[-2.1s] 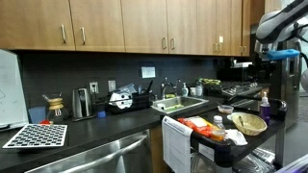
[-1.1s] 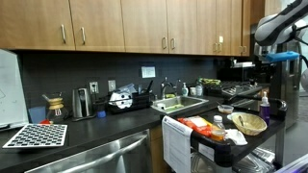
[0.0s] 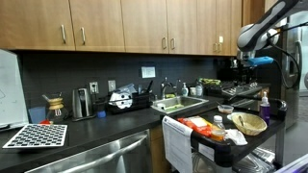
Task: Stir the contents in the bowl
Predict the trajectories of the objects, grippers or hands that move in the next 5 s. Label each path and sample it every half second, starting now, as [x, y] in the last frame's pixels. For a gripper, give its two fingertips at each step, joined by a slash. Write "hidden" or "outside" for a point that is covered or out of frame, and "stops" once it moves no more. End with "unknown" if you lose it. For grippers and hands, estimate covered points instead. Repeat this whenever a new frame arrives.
gripper: [247, 84]/[236, 86] [236, 85]/[226, 87] [227, 84]/[217, 85] [224, 84]/[215, 85] [224, 84]/[215, 85] [224, 84]/[215, 86] [223, 87]/[213, 88] [222, 90]/[213, 92] [223, 94]/[215, 96] [224, 98]/[215, 100] [223, 101]/[215, 103]

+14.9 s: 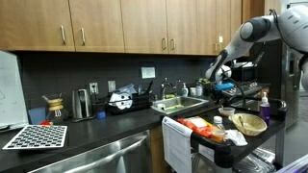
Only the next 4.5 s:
gripper: [218, 104]/[216, 104] [218, 103]/[216, 103] [213, 103]/[211, 103] [215, 103]/[214, 103] [219, 103]/[217, 103] [218, 104]/[216, 105] [220, 106]/[218, 106] [219, 105]/[216, 106] [221, 99]/[214, 101] [221, 95]/[211, 96]

